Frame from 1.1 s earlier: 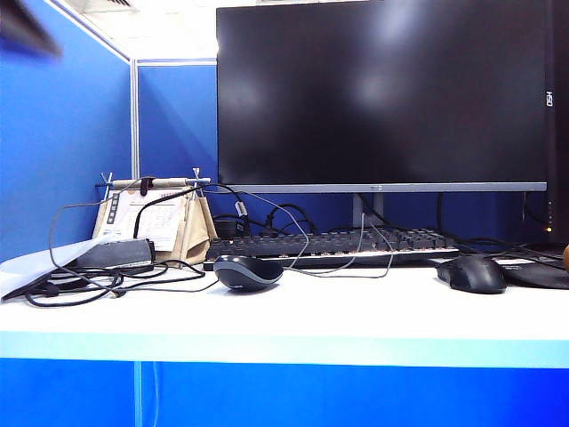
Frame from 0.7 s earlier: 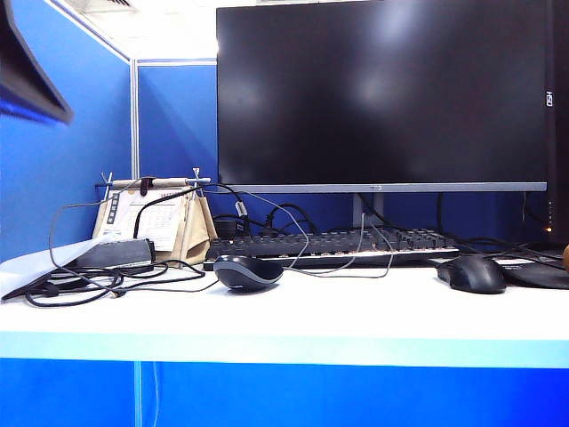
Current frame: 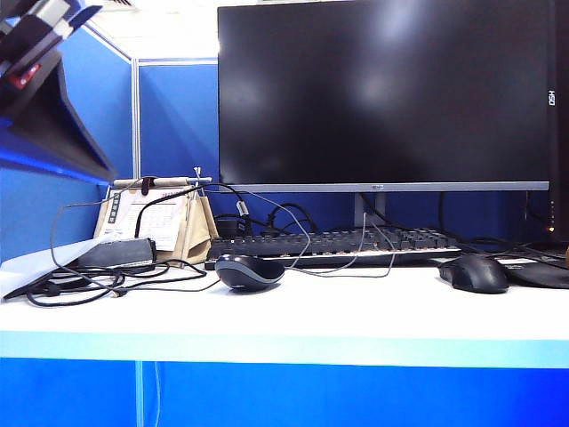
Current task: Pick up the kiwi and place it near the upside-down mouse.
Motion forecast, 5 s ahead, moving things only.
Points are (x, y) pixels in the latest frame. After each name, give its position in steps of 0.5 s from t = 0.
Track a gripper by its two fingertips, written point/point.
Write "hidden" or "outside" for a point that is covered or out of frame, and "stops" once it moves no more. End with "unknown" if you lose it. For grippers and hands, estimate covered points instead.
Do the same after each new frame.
brown kiwi: (567, 258) (567, 258) (567, 258) (567, 258) (567, 258) (567, 255) (540, 192) (450, 67) (324, 118) (261, 238) (251, 275)
robot's left gripper: (123, 181)/(124, 181) (152, 135)/(153, 134) (162, 136)/(163, 135) (154, 158)/(155, 156) (156, 155)/(157, 154) (156, 155)/(157, 154) (148, 166)/(150, 165) stops
robot's right gripper: outside outside outside (556, 220)/outside outside outside (558, 206)/outside (437, 45)/(468, 60) (291, 116)/(323, 131) (234, 219)/(271, 228) (226, 264)/(263, 270)

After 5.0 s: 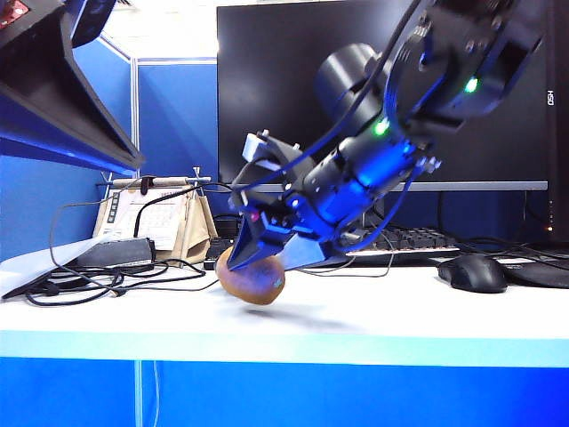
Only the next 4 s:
brown kiwi: (251, 275) (250, 282) (249, 281) (240, 283) stops
robot's left gripper: (146, 168)/(147, 167) (146, 169)/(147, 167) (146, 168)/(147, 167) (112, 64)/(113, 62) outside outside outside outside outside
robot's right gripper: (227, 264)/(264, 270) (226, 272)/(263, 277) (226, 272)/(263, 276) (222, 238)/(279, 245) (271, 98)/(307, 109) (456, 22)/(464, 25) outside outside outside

